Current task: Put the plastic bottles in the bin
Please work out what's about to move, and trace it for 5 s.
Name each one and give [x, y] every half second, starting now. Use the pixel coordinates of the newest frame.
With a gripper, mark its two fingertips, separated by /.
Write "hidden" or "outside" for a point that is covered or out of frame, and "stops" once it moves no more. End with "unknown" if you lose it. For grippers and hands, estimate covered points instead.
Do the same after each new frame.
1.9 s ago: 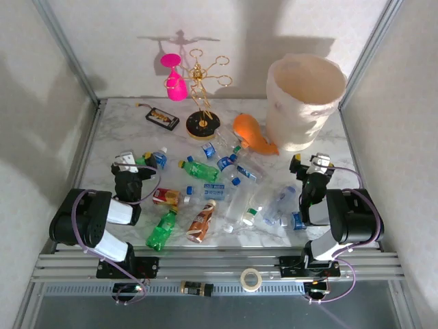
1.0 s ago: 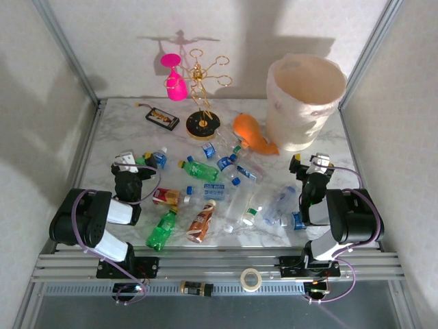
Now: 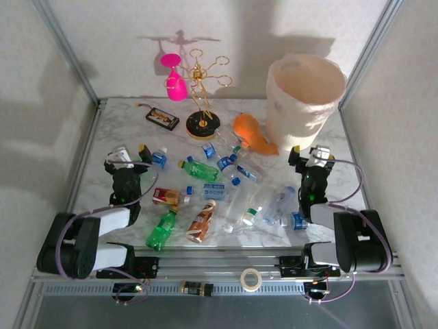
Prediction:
clear bluish plastic bottle: [280, 205] [280, 205] [280, 205] [280, 205] [279, 205] [279, 204] [285, 165] [292, 116] [303, 90] [309, 79] [308, 86]
robot's left gripper: [120, 150]/[144, 144] [135, 139]/[156, 132] [179, 151]/[199, 149] [179, 148]/[199, 146] [171, 147]/[192, 145] [169, 146]/[190, 144] [168, 144]/[189, 142] [174, 140]/[194, 138] [175, 139]/[195, 136] stops
robot's right gripper: [300, 145]/[325, 151] [291, 130]/[312, 140] [283, 169]/[302, 180] [280, 185]/[297, 197] [278, 188]/[292, 199] [280, 188]/[288, 195] [288, 146]/[298, 151] [289, 95]/[300, 98] [305, 59]/[317, 63] [307, 57]/[318, 60] [306, 72]/[316, 75]

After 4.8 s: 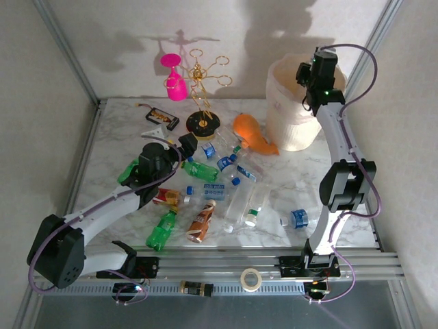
green bottle with yellow cap: [133, 171] [133, 171] [133, 171] [133, 171] [133, 171] [133, 171] [133, 171] [134, 171] [139, 171] [144, 169] [144, 169]
small water bottle with blue label: [155, 165] [155, 165] [155, 165] [155, 165] [155, 165] [155, 165] [155, 165] [155, 165] [158, 165] [163, 165] [166, 166]
robot's left gripper: [176, 139]/[196, 135] [176, 140]/[196, 134] [176, 141]/[195, 135] [174, 140]/[194, 134] [164, 141]/[185, 135] [144, 162]/[166, 155] [125, 174]/[146, 161] [122, 164]/[140, 150] [133, 166]/[152, 155] [129, 169]/[146, 157] [135, 172]/[154, 161]
robot's right gripper: [305, 65]/[316, 68] [302, 76]/[317, 80] [297, 73]/[321, 79] [290, 54]/[318, 58] [244, 99]/[270, 94] [221, 150]/[243, 146] [215, 157]/[236, 153] [215, 157]/[237, 154] [216, 164]/[238, 161] stops

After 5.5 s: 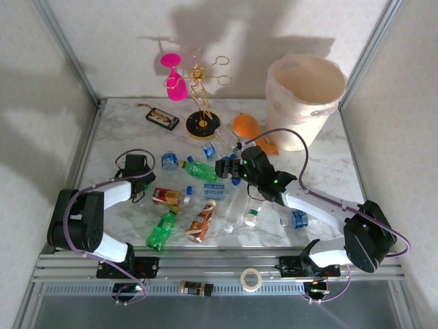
green bottle with yellow cap: [142, 173] [138, 166] [136, 147] [167, 141] [198, 138] [204, 140] [205, 140] [212, 132] [241, 104] [286, 73] [311, 67]
small water bottle with blue label: [170, 167] [165, 168] [160, 169] stops
robot's left gripper: [138, 180]/[152, 172] [137, 175]/[149, 168] [138, 155]/[150, 148] [164, 142]/[175, 141] [203, 147]/[213, 153] [209, 149]/[219, 156] [209, 147]/[219, 154] [202, 146]/[220, 156] [175, 146]/[195, 149] [163, 153]/[182, 150] [161, 153]/[181, 150]
robot's right gripper: [218, 162]/[240, 159] [218, 162]/[240, 159] [212, 149]/[234, 146] [212, 136]/[234, 133] [206, 129]/[221, 124] [202, 136]/[212, 133] [202, 139]/[208, 137] [205, 133]/[212, 131] [232, 102]/[240, 102] [291, 57]/[305, 59] [306, 68]/[320, 71]

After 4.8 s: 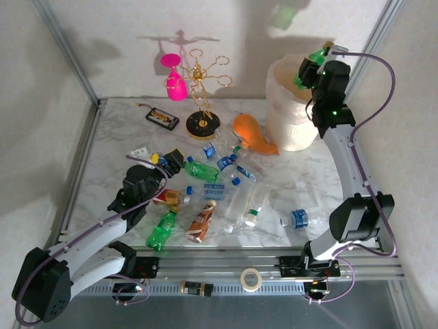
robot's right gripper: [309, 58]/[323, 62] [301, 77]/[314, 80] [296, 79]/[310, 83] [293, 70]/[315, 75] [302, 51]/[330, 58] [271, 98]/[295, 99] [240, 154]/[260, 152] [248, 178]/[271, 179] [253, 191]/[274, 196] [254, 193]/[273, 198] [255, 195]/[273, 200]

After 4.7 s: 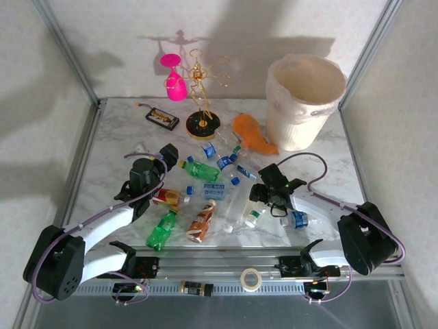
clear bottle with green band: [261, 206] [263, 207] [264, 202] [265, 179] [265, 156] [274, 98] [298, 60] [310, 64] [307, 77] hidden hidden
robot's left gripper: [158, 155]/[175, 146] [156, 155]/[173, 145] [154, 155]/[172, 145] [155, 155]/[171, 144] [161, 151]/[177, 141] [166, 150]/[182, 143] [166, 156]/[183, 150] [165, 157]/[182, 151] [166, 158]/[183, 151] stops
robot's right gripper: [254, 193]/[273, 198] [257, 196]/[273, 200] [257, 193]/[270, 197] [258, 175]/[270, 179] [257, 140]/[271, 143] [263, 77]/[277, 78] [297, 34]/[312, 38] [309, 47]/[325, 51] [300, 71]/[314, 73] [297, 76]/[310, 78] [293, 74]/[315, 78]

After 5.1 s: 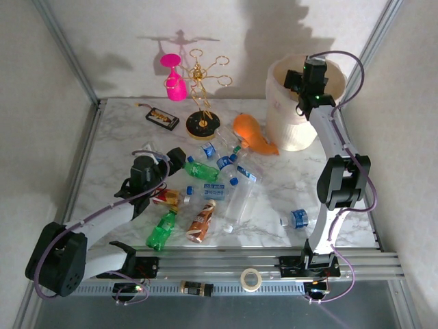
wide clear bottle with blue label: [305, 218] [305, 218] [305, 218] [305, 218] [305, 218] [305, 218] [302, 211] [299, 203] [296, 196] [288, 147] [289, 100]
robot's left gripper: [169, 159]/[185, 151] [169, 153]/[185, 147] [169, 151]/[187, 147] [175, 155]/[192, 152] [176, 156]/[194, 154] [175, 158]/[193, 157] [171, 160]/[189, 158] [168, 162]/[186, 159] [168, 163]/[185, 158] stops
robot's right gripper: [293, 72]/[316, 77] [301, 53]/[329, 60] [307, 91]/[331, 103] [287, 164]/[308, 179] [299, 189]/[316, 209] [295, 205]/[310, 225] [291, 209]/[304, 225] [294, 212]/[303, 224] [282, 187]/[291, 197] [269, 149]/[278, 155] [267, 94]/[280, 95]

